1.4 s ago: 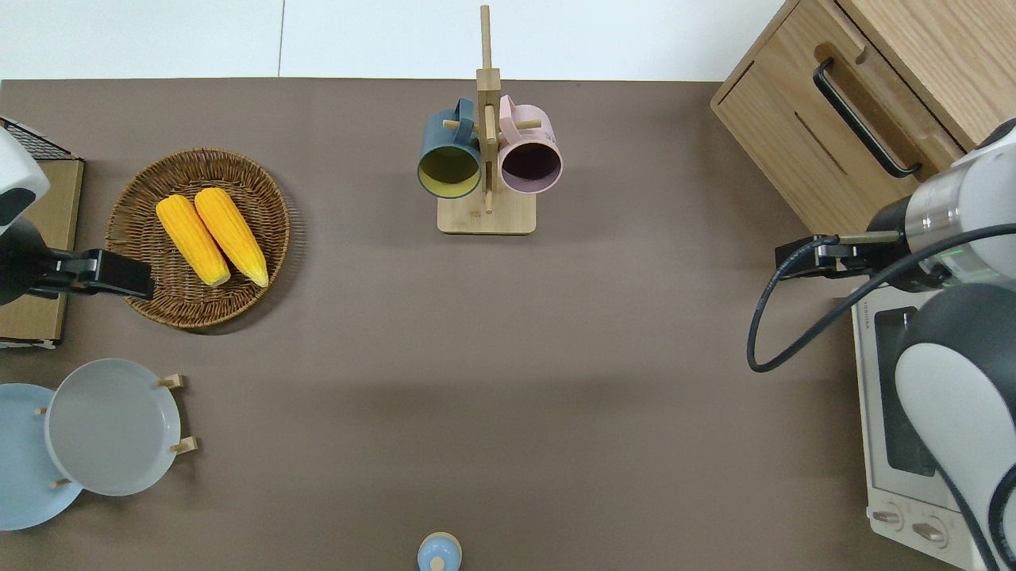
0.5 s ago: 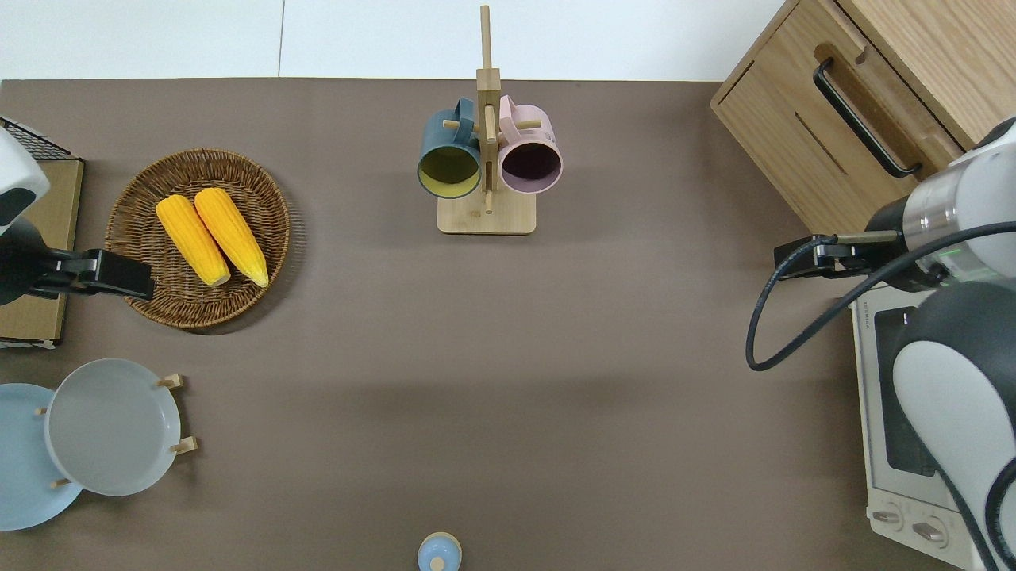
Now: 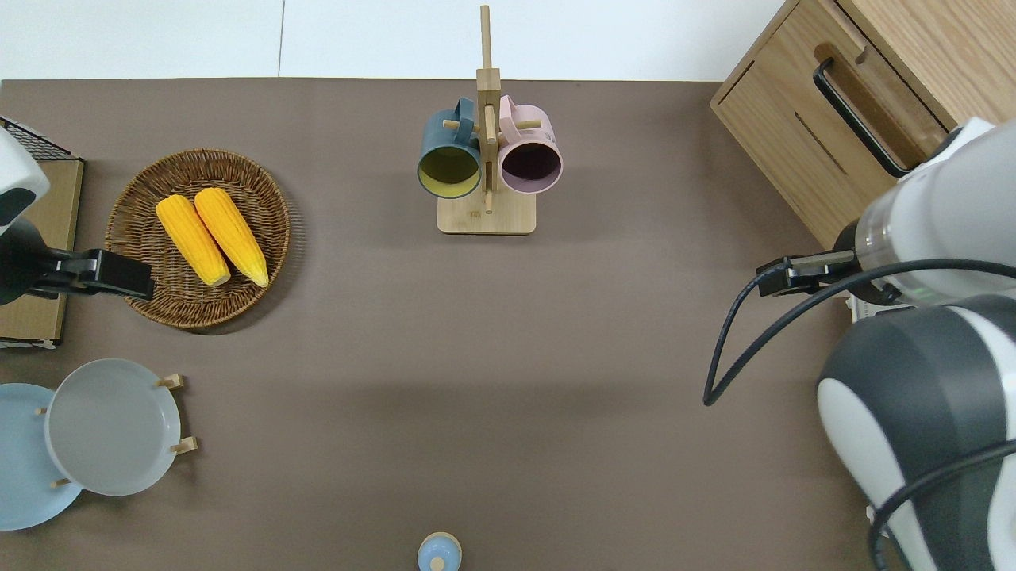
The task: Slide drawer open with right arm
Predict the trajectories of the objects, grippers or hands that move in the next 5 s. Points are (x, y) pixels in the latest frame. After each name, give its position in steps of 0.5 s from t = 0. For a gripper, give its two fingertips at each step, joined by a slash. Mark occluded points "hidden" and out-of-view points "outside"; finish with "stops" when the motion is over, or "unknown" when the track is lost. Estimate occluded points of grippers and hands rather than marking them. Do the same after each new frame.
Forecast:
robot's right gripper: (867, 279)/(779, 288) (869, 266)/(773, 289) (827, 227)/(752, 262) (809, 155)/(763, 198) (842, 116)/(799, 156) (856, 104)/(816, 143) (866, 93)/(824, 132) (879, 72)/(843, 105) (869, 79)/(851, 96) (868, 79)/(851, 96) (857, 85)/(843, 101)

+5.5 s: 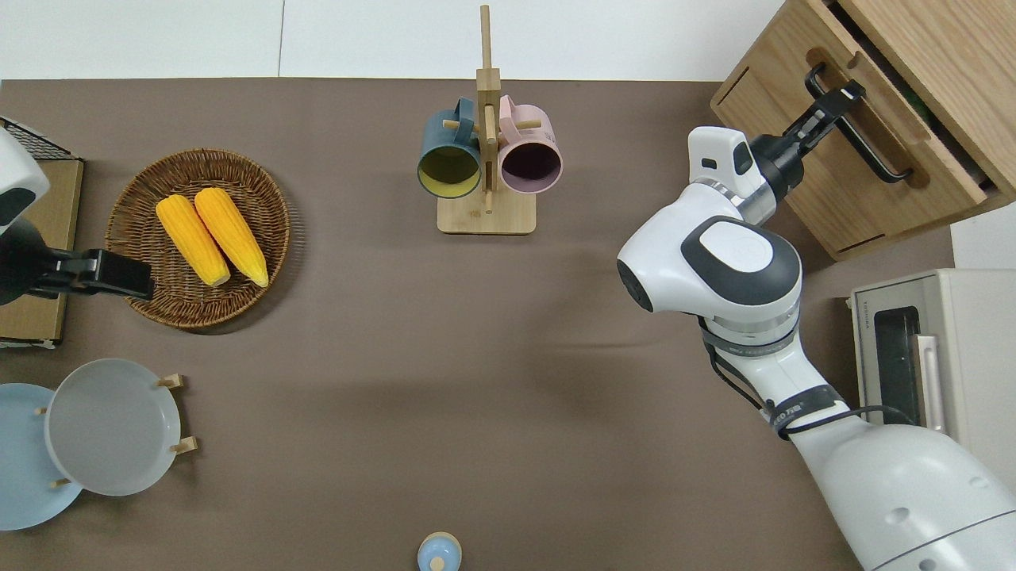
wooden drawer with black handle: (935, 76) (935, 76) (911, 93) (885, 111) (854, 133) (822, 156) (801, 171) stops
small green packet: hidden hidden hidden (848, 159) (820, 179) (786, 204) (763, 220) stops
robot's right gripper: (858, 85)/(842, 102) (850, 80)/(835, 97) (840, 88)/(833, 97) (789, 124)/(782, 132) (741, 158)/(736, 165) (706, 182)/(702, 188) (690, 197)/(686, 203) (689, 193)/(680, 208) (691, 194)/(665, 217) (678, 211)/(648, 231) (655, 240)/(608, 259)

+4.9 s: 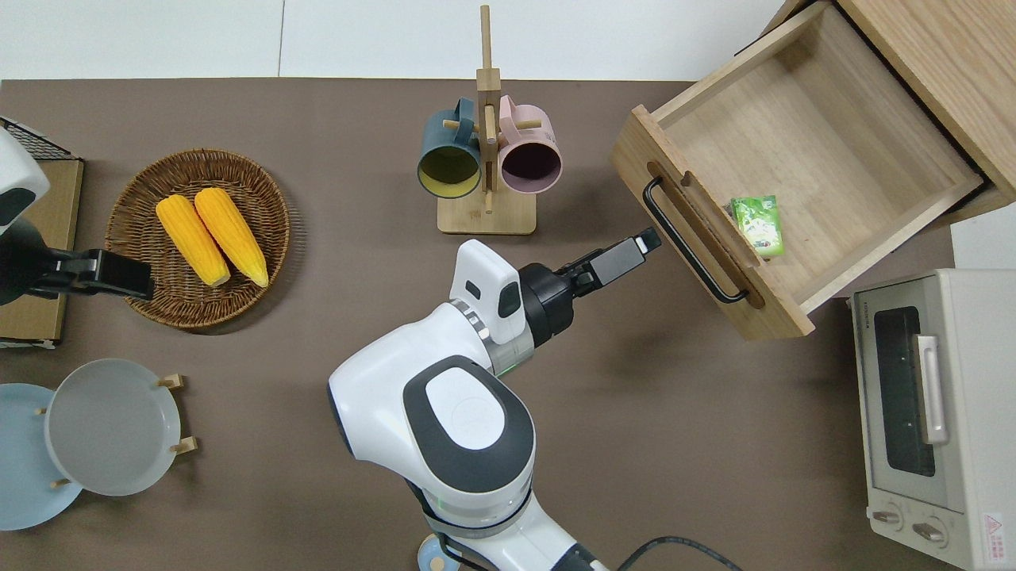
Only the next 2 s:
robot's right gripper: (656, 235)/(612, 254) (670, 282)/(598, 300) (757, 292)/(663, 305) (866, 274)/(776, 284) (927, 279)/(841, 284)

